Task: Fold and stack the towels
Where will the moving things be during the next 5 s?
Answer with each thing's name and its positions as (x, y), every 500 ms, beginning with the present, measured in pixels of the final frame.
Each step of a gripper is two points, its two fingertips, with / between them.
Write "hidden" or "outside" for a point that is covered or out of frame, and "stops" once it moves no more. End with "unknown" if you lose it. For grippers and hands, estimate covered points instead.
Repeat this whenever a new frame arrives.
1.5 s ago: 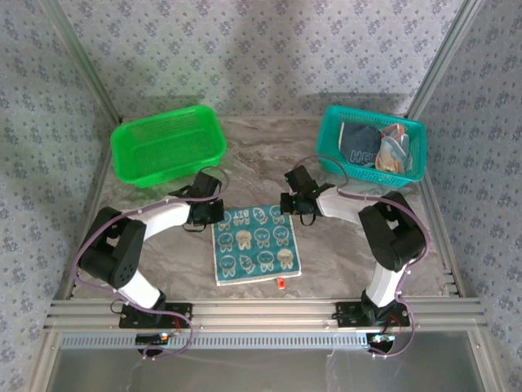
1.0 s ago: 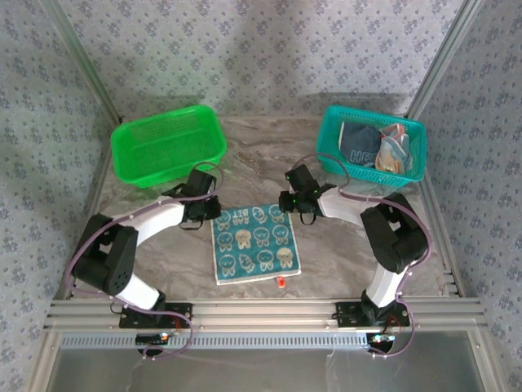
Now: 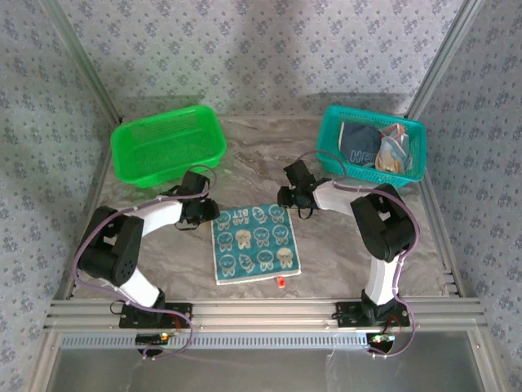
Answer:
teal rabbit-print towel: (255, 243) (255, 243) (254, 243) (254, 242) (261, 226) (263, 231) (263, 234) (263, 235) stops
robot's left gripper: (208, 216)/(216, 213) (208, 216)/(212, 215) (209, 216)/(212, 214) (217, 213)/(217, 213) (223, 190)/(223, 190) (222, 207)/(222, 207) (213, 233)/(228, 231) (219, 230)/(227, 228) (224, 232)/(227, 231) (226, 225)/(226, 225) (222, 229)/(222, 229)
robot's right gripper: (282, 200)/(290, 200) (283, 200)/(289, 201) (280, 202)/(285, 202) (282, 203)/(283, 203) (297, 183)/(298, 184) (297, 200)/(298, 201) (295, 230)/(307, 229) (298, 224)/(307, 224) (299, 230)/(302, 230) (299, 224)/(299, 224) (301, 228)/(301, 228)

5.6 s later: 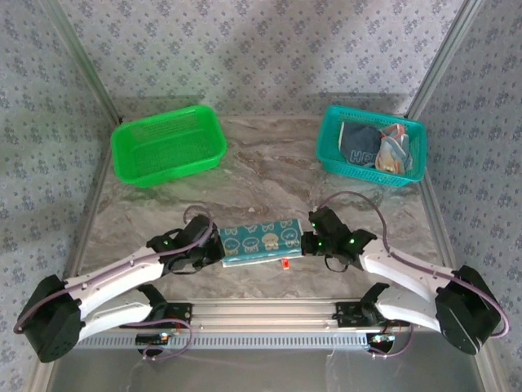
teal rabbit-print towel: (261, 243) (263, 243) (261, 244) (260, 244) (259, 244) (256, 244) (253, 244) (251, 245) (249, 239) (230, 213) (195, 170)
robot's left gripper: (221, 252)/(222, 252) (224, 260)/(224, 260) (217, 256)/(229, 252) (218, 240)/(232, 236) (220, 245)/(228, 243) (210, 251)/(222, 246) (210, 254)/(223, 250) (209, 254)/(219, 252) (215, 246)/(215, 246) (208, 197)/(209, 197) (179, 136)/(180, 136)
robot's right gripper: (304, 242)/(305, 242) (305, 247)/(305, 247) (302, 249)/(312, 249) (297, 238)/(307, 238) (285, 236)/(293, 236) (282, 238)/(289, 238) (280, 239)/(287, 238) (277, 241)/(284, 241) (280, 236)/(297, 234) (303, 219)/(329, 221) (304, 222)/(330, 224)

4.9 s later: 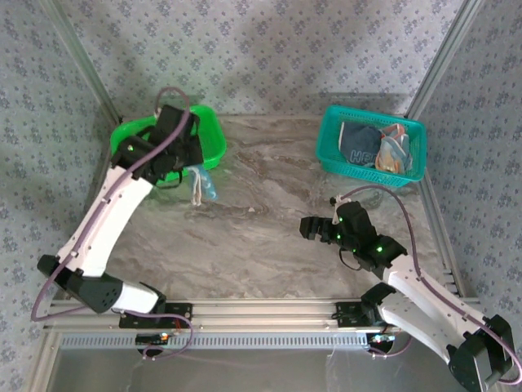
teal rabbit-print towel: (200, 180) (176, 131) (184, 130) (201, 130) (205, 131) (198, 135) (178, 151) (172, 154) stops
robot's left gripper: (188, 151)/(188, 151) (155, 101)/(156, 101) (171, 102)/(172, 102) (203, 101)/(203, 101) (194, 105)/(195, 104) (188, 110)/(189, 110) (132, 150)/(150, 142) (151, 144)/(170, 136) (184, 151)/(208, 143) (212, 193)/(240, 189) (214, 206)/(242, 204)
robot's right gripper: (304, 222)/(330, 224) (304, 224)/(330, 226) (308, 229)/(335, 232) (312, 231)/(339, 235) (312, 232)/(339, 236) (311, 231)/(338, 235) (306, 230)/(333, 234) (306, 230)/(332, 234) (320, 207)/(348, 214) (361, 154)/(381, 167) (379, 145)/(395, 157)

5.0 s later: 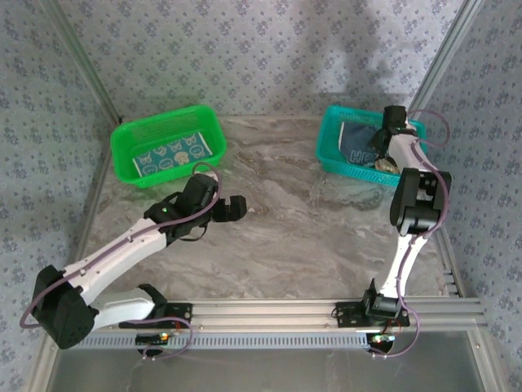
blue and orange polka-dot towel: (393, 149) (391, 149) (378, 136) (317, 135) (278, 152) (275, 198) (273, 216) (274, 216) (279, 214) (261, 203) (252, 202)
robot's left gripper: (214, 206)/(241, 204) (210, 205)/(238, 202) (209, 206)/(237, 204) (200, 204)/(229, 201) (192, 204)/(222, 201) (198, 219)/(226, 215) (220, 229)/(233, 226) (243, 228)/(256, 225) (262, 219)/(264, 219) (252, 193)/(252, 193) (237, 182)/(237, 182)
robot's right gripper: (379, 145)/(395, 157) (385, 154)/(386, 154) (391, 112)/(391, 113) (314, 108)/(314, 108) (280, 112)/(280, 112) (295, 202)/(308, 203) (298, 214)/(310, 214) (307, 224)/(322, 224) (307, 226)/(310, 226) (299, 219)/(300, 219) (291, 216)/(292, 216)

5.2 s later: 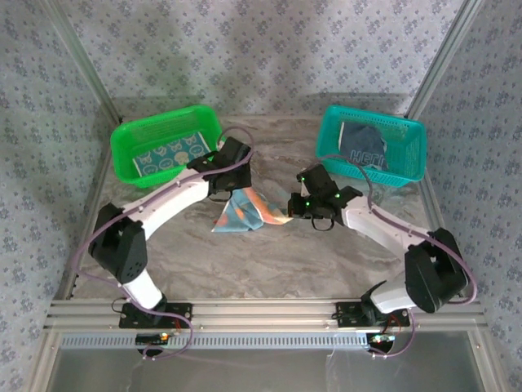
blue and orange polka-dot towel: (250, 205) (245, 198) (241, 208) (241, 208) (241, 208) (242, 208) (243, 208) (240, 210) (239, 210) (239, 210) (237, 206)
robot's left gripper: (241, 179)/(241, 179) (229, 166)/(229, 166) (236, 175)/(249, 174) (217, 200)/(227, 199) (218, 216)/(226, 213) (223, 216)/(228, 213) (224, 211)/(224, 211) (216, 204)/(216, 204) stops
robot's right gripper: (290, 209)/(290, 209) (288, 217)/(299, 218) (283, 211)/(299, 213) (279, 238)/(293, 238) (280, 236)/(294, 236) (280, 236)/(295, 235) (280, 236)/(295, 236) (275, 245)/(288, 242) (265, 250)/(277, 246) (263, 252)/(273, 248) (273, 247)/(273, 246)

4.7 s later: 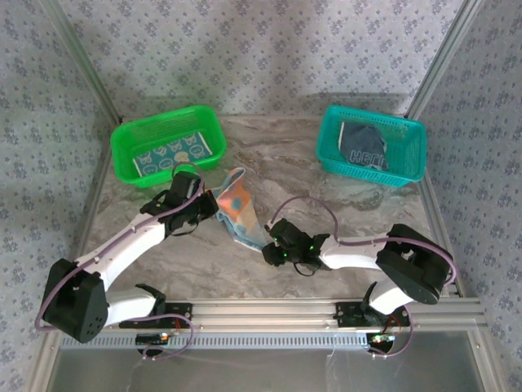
blue and orange polka-dot towel: (239, 210) (235, 204) (251, 172) (262, 133) (268, 122) (268, 169) (265, 200) (264, 196) (263, 200) (263, 208) (263, 214)
robot's left gripper: (215, 206)/(215, 206) (211, 192)/(211, 192) (215, 122)/(216, 122) (212, 81)/(212, 81) (213, 69)/(214, 69) (206, 136)/(206, 136) (207, 134)/(207, 134) (223, 142)/(223, 142) (221, 184)/(221, 184) (224, 215)/(224, 215) (222, 218)/(222, 218)
robot's right gripper: (265, 252)/(272, 249) (280, 225)/(280, 224) (312, 136)/(313, 136) (317, 85)/(318, 85) (323, 68)/(323, 68) (335, 122)/(335, 122) (322, 133)/(323, 133) (305, 141)/(305, 141) (300, 189)/(300, 188) (303, 212)/(303, 212) (303, 214)/(303, 214)

